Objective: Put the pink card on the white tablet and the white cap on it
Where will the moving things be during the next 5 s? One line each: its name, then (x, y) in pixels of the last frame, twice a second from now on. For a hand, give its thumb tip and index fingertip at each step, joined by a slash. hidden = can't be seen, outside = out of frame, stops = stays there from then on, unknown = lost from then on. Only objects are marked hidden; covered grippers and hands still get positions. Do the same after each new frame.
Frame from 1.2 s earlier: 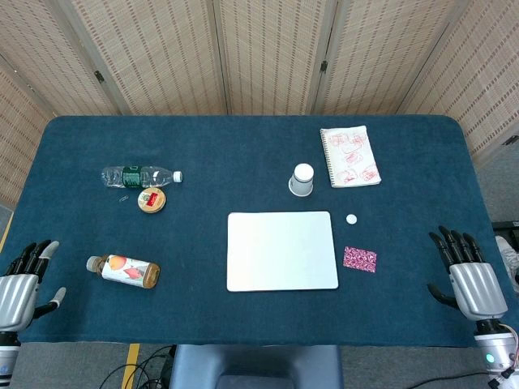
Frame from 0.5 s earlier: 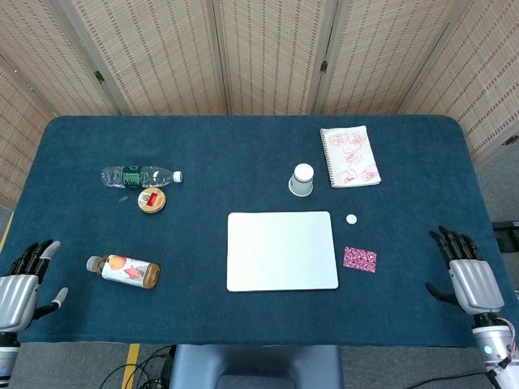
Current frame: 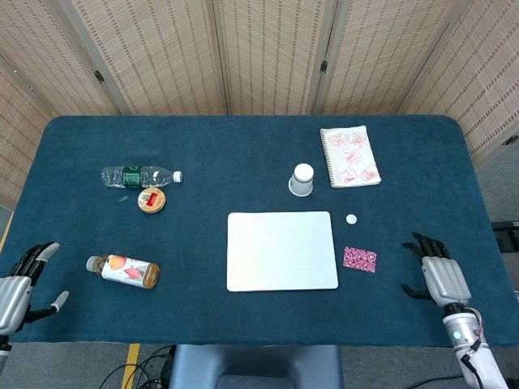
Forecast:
pink patterned card: (360, 259) (360, 259) (360, 259) (360, 259) (360, 259) (359, 259) (357, 259) (345, 253) (326, 246) (309, 243) (309, 243)
left robot hand: (67, 293)/(58, 244) (63, 292)/(54, 243) (61, 292)/(52, 242) (60, 291)/(50, 242) (58, 291)/(48, 241) (56, 290)/(44, 241) (55, 289)/(43, 241) (54, 289)/(43, 240) (50, 288)/(37, 239) (46, 287)/(32, 238) (50, 288)/(37, 239)
right robot hand: (401, 285)/(402, 245) (389, 276)/(389, 243) (375, 274)/(375, 242) (367, 273)/(367, 242) (361, 271)/(361, 244) (358, 270)/(358, 247) (356, 270)/(356, 248) (344, 264)/(344, 241) (326, 257)/(324, 228) (316, 252)/(312, 216) (343, 242)/(341, 214)

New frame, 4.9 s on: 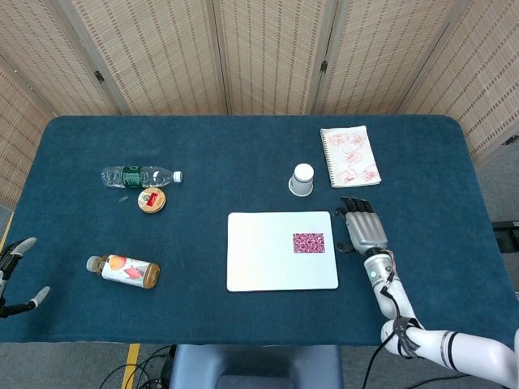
small round white cap: hidden (351, 219) (351, 219) (351, 219) (351, 219) (351, 220) (342, 223) (324, 232) (313, 238) stops
right robot hand: (338, 244)/(336, 214) (355, 234)/(355, 211) (357, 229)/(358, 210) (354, 228)/(354, 212) (352, 227)/(352, 213) (350, 227)/(351, 215) (341, 230)/(342, 217) (324, 238)/(324, 225) (314, 245)/(312, 227) (318, 246)/(311, 218) (349, 242)/(347, 210)

